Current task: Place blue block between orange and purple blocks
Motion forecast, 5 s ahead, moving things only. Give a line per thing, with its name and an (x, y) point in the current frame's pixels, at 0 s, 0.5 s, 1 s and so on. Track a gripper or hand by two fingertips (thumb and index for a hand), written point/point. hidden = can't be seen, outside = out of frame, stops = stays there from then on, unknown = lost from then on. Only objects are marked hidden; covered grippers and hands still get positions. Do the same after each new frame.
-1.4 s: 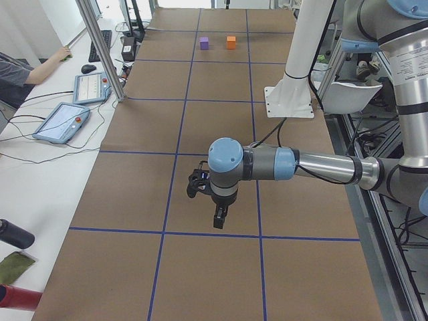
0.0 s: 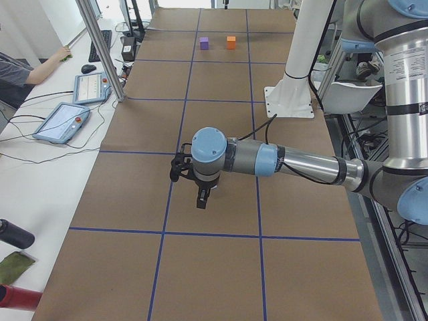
light blue block: (209, 181) (209, 181) (209, 181) (209, 181) (209, 181) (209, 181) (203, 155) (197, 124) (201, 101) (205, 94) (206, 96)
human hand on the right: (68, 49)/(72, 54) (68, 49)/(72, 54) (68, 49)/(72, 54) (65, 49)/(69, 53) (55, 47)/(59, 49) (39, 59)/(34, 59) (39, 61)/(37, 62) (43, 60)/(45, 63) stops
robot's left gripper: (203, 204)/(209, 181) (206, 188)/(205, 167) (209, 187)/(205, 170) (208, 184)/(206, 168) (211, 187)/(208, 171) (212, 189)/(210, 175) (207, 173)/(206, 163) (197, 129)/(198, 121) (203, 102)/(205, 96) (208, 101)/(211, 95) (208, 101)/(212, 92)

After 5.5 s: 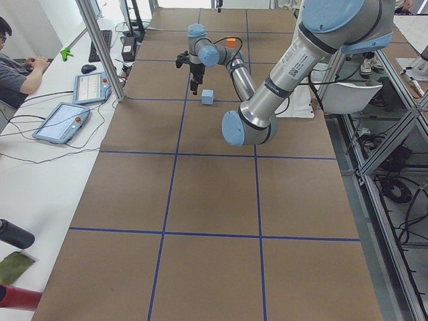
light blue block: (207, 97) (207, 97) (207, 97) (207, 97) (207, 97) (207, 97) (207, 96) (206, 96) (205, 80) (205, 57) (207, 38)
robot's left gripper: (196, 95)/(201, 85) (174, 122)/(183, 110) (167, 177)/(179, 161) (186, 227)/(196, 205) (198, 239)/(207, 216) (200, 237)/(209, 214) (201, 235)/(210, 212) (201, 235)/(209, 212) (204, 237)/(212, 214) (201, 233)/(209, 210) (201, 231)/(208, 208)
robot's right gripper: (220, 13)/(218, 8) (213, 23)/(213, 19) (211, 43)/(212, 38) (215, 67)/(216, 59) (211, 89)/(212, 80) (208, 96)/(210, 87) (209, 102)/(210, 92) (209, 102)/(210, 95) (204, 94)/(205, 88) (203, 65)/(203, 61) (211, 43)/(211, 38)

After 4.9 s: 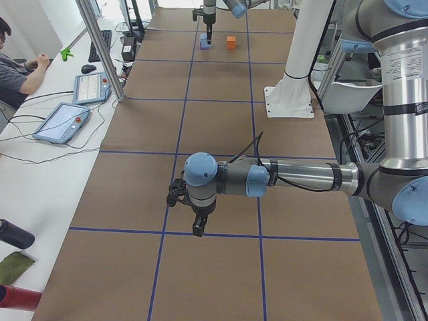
light blue block: (205, 40) (214, 33) (215, 37) (215, 41) stops
human hand on the left: (33, 62)/(37, 64) (38, 59)/(44, 60) (40, 59)/(47, 60) (41, 58)/(49, 60) (42, 57)/(49, 60) (42, 57)/(50, 60) (40, 58)/(47, 61) (37, 60)/(43, 63) (34, 63)/(38, 65) (36, 61)/(41, 62) (38, 59)/(44, 60)
robot's right gripper: (208, 47)/(208, 42) (217, 37)/(217, 33) (216, 42)/(217, 38) (218, 45)/(218, 41) (220, 45)/(220, 41) (220, 43)/(220, 38) (218, 31)/(218, 26) (220, 11)/(218, 5) (224, 3)/outside stops

